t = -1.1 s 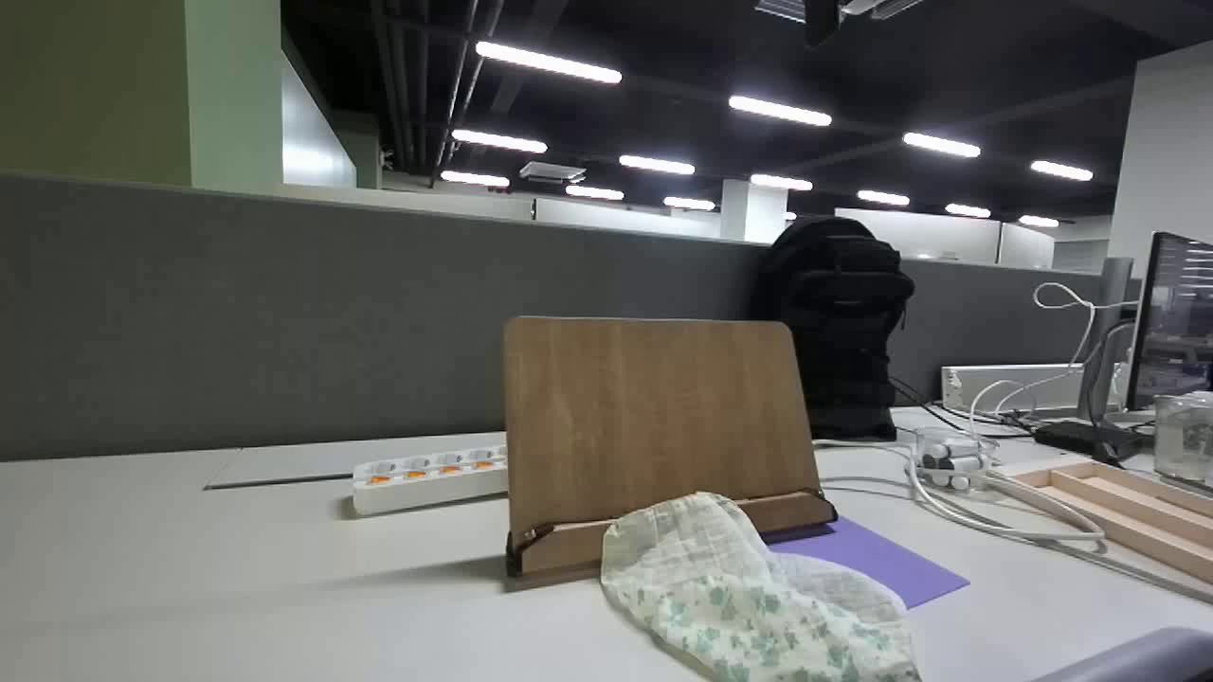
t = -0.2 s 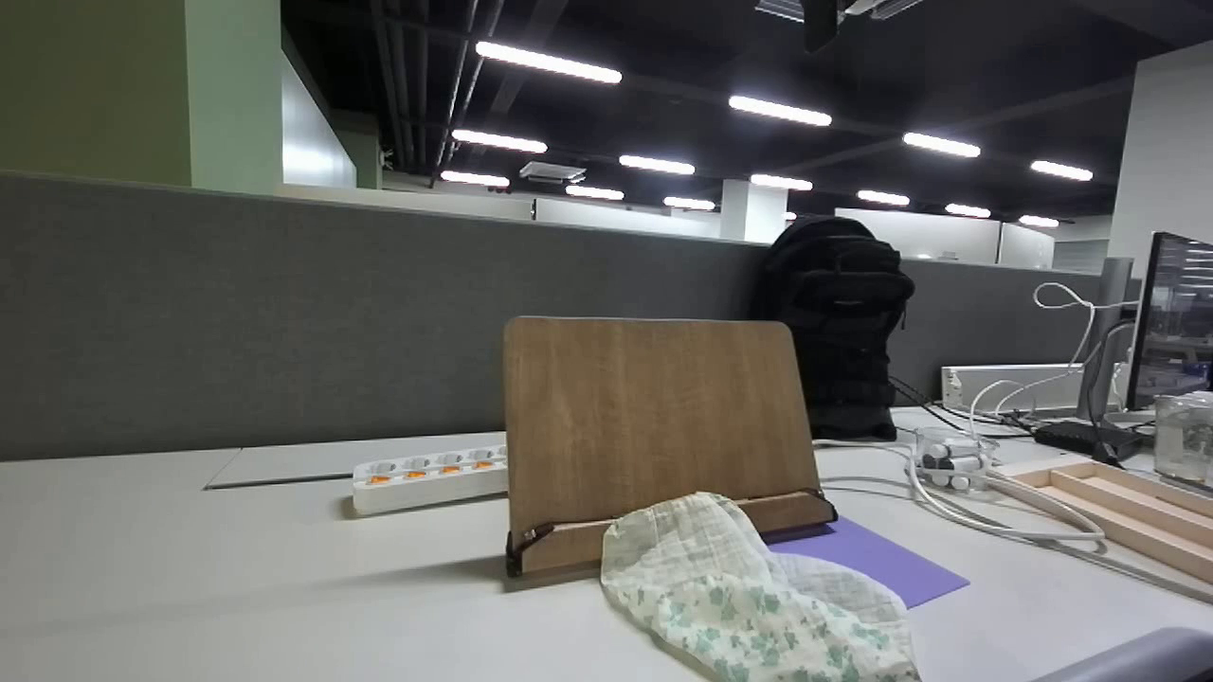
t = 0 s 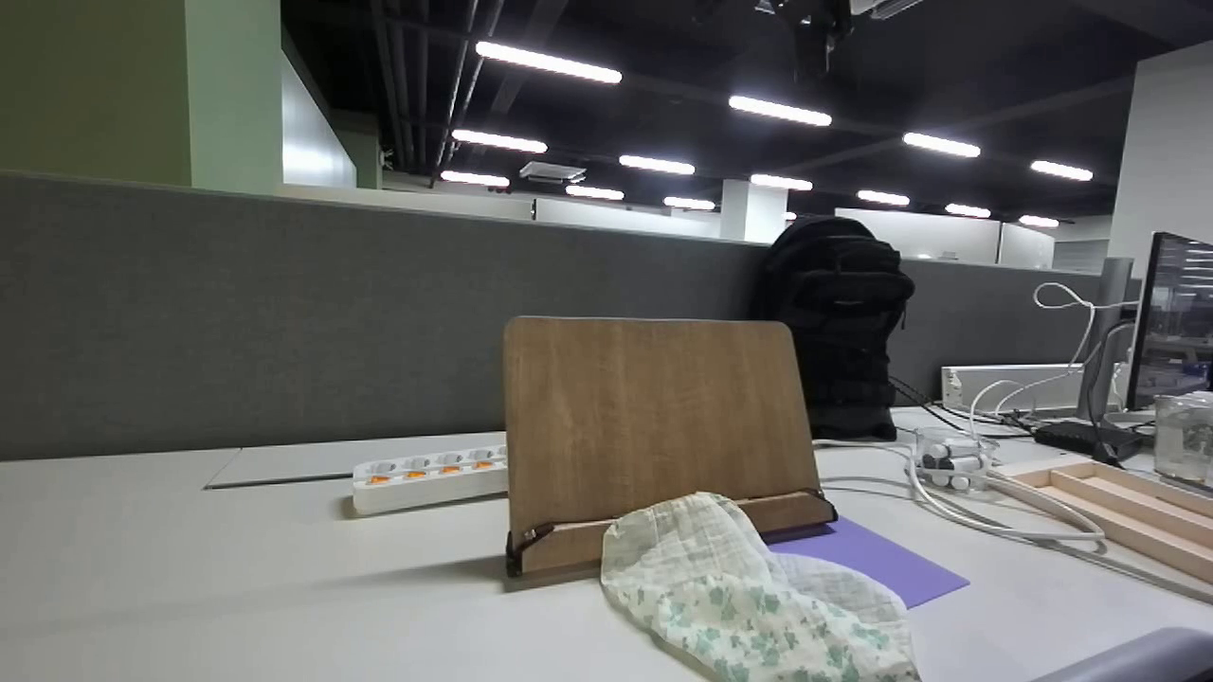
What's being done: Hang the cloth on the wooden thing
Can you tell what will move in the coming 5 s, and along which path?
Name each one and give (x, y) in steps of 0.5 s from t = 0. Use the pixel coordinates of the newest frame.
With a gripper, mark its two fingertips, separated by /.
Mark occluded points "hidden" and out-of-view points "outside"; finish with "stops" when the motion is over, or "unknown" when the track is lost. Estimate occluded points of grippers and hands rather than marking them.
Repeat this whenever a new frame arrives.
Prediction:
white cloth with green pattern: (752, 595) (752, 595) (752, 595) (752, 595) (752, 595) (752, 595) (752, 595) (752, 595) (752, 595) (749, 590) (724, 479)
gripper: (805, 79)/(714, 16) (785, 242)/(702, 220) (826, 365)/(753, 373) (870, 427)/(796, 448) (868, 432)/(807, 465) (862, 517)/(800, 555) (863, 589)/(801, 634) (845, 606)/(798, 640) (822, 617)/(807, 627) (772, 556)/(772, 557) (714, 357)/(714, 358)

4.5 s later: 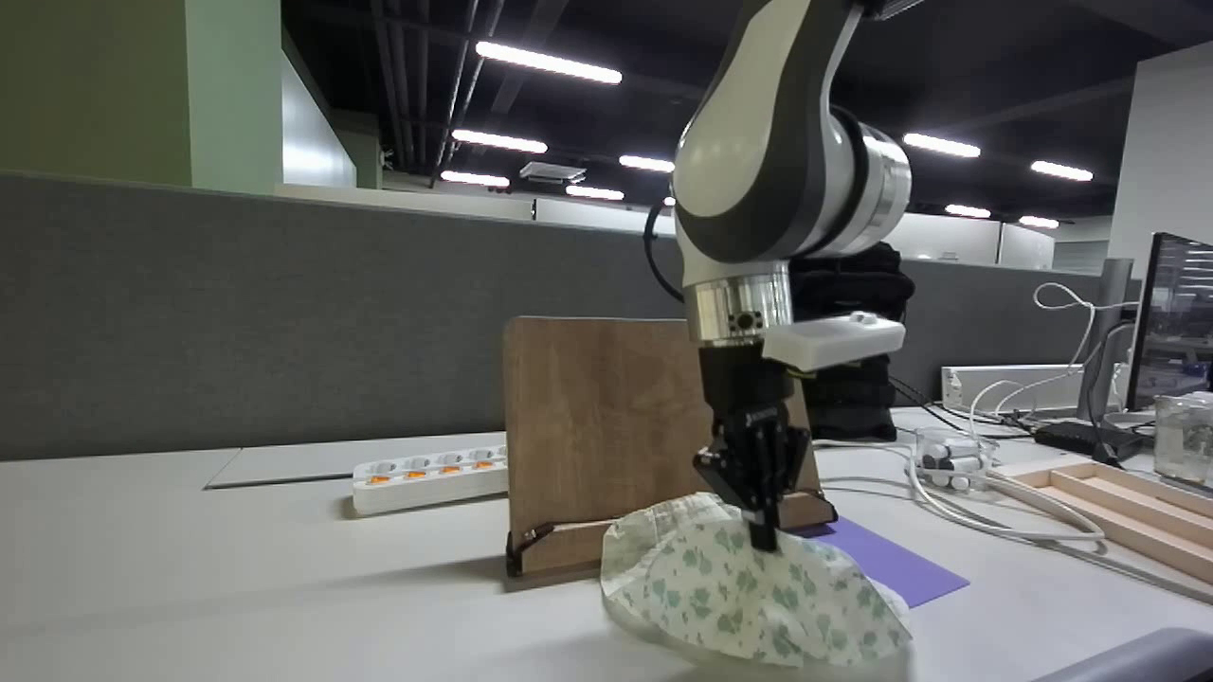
white cloth with green pattern: (749, 589) (723, 471) (712, 400) (725, 400) (748, 394) (730, 388) (704, 367) (700, 364) (701, 373) (703, 375) (705, 383)
gripper: (768, 545)/(767, 546) (712, 344)/(711, 344) (695, 231)/(695, 231) (706, 238)/(705, 238) (748, 253)/(747, 253) (697, 252)/(697, 252) (657, 237)/(656, 238) (655, 255)/(654, 255) (661, 278)/(661, 278) (675, 286)/(669, 288) (693, 265)/(659, 276)

